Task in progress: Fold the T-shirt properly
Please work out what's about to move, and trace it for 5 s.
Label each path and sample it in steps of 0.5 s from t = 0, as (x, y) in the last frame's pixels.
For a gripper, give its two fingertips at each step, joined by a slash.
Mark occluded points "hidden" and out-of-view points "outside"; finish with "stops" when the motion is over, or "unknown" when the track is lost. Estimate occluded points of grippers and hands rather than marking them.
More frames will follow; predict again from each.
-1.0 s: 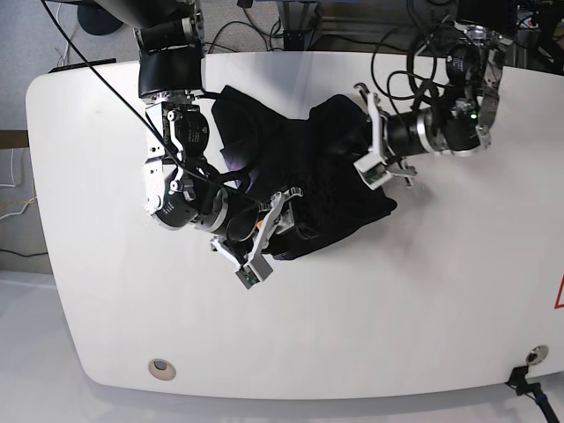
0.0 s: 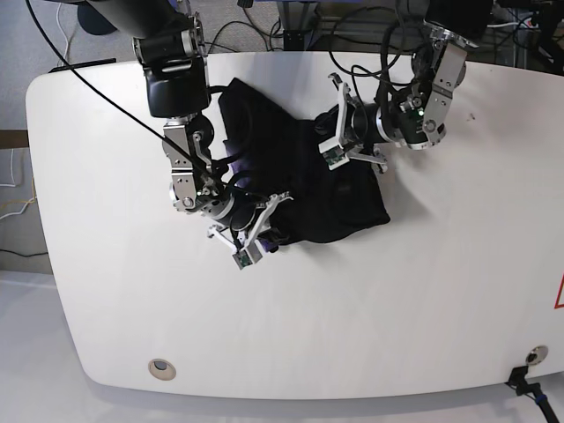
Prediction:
black T-shirt with sun print: (298, 173) (317, 173) (320, 177) (318, 182) (318, 189) (320, 192) (325, 188) stops
robot's left gripper: (315, 138)/(315, 138) (366, 192)/(365, 192) (373, 199)/(373, 199) (331, 125)/(331, 125) (365, 186)/(365, 186) (356, 152)/(356, 151) (396, 191)/(396, 191) (427, 146)/(427, 146) (423, 67)/(423, 67) (411, 19)/(411, 19) (386, 17)/(386, 17)
robot's right gripper: (282, 242)/(280, 243) (261, 196)/(259, 196) (267, 235)/(265, 236) (287, 254)/(285, 255) (264, 212)/(262, 213) (264, 220)/(262, 220) (263, 239)/(261, 240) (205, 164)/(203, 164) (187, 53)/(185, 54) outside outside

